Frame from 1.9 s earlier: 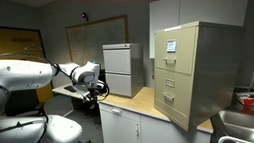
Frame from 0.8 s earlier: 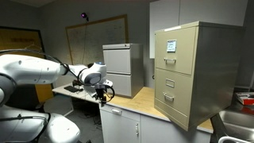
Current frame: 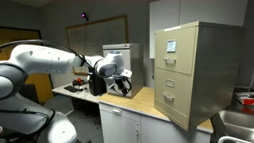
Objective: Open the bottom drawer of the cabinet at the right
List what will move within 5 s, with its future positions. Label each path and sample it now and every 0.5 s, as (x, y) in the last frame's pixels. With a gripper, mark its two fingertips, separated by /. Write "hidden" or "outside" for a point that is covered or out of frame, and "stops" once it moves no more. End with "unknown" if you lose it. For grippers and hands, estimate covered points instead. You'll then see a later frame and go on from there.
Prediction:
gripper: (124, 96)/(120, 90) (142, 93)/(137, 86) (152, 96)/(148, 87) (161, 98)/(158, 88) (165, 98)/(162, 89) (168, 99)/(166, 90) (170, 106)/(170, 96) (168, 106)/(169, 97) (168, 104)/(168, 97) (167, 100)/(168, 97) (167, 100)/(167, 96)

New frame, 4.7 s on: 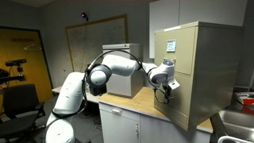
gripper: (167, 100)/(167, 97) (167, 100)/(167, 96) (165, 99)/(165, 96) (165, 99)/(165, 96) (164, 99)/(165, 95) (162, 97)/(164, 94) (153, 93)/(156, 91) (143, 94)/(147, 92) (134, 95)/(141, 92) (141, 97)/(148, 94) (150, 100)/(155, 96)

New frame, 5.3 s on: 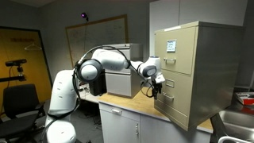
gripper: (156, 99)/(160, 93) (161, 99)/(165, 92) (165, 99)/(168, 91) (164, 106)/(168, 98) (165, 103)/(168, 97) (167, 100)/(167, 97) (167, 100)/(167, 97) (167, 99)/(167, 97) (167, 98)/(167, 97) (166, 98)/(167, 97) (164, 98)/(165, 97)

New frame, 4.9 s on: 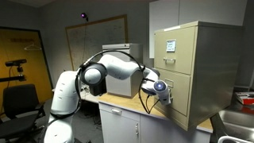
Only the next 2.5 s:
beige filing cabinet drawer: (171, 91) (168, 94) (166, 97) (161, 99) (156, 101) (155, 102)
gripper: (165, 98)/(166, 97) (158, 100)/(159, 99) (149, 103)/(149, 102) (139, 107)/(139, 106) (129, 110)/(132, 107) (124, 115)/(132, 108)

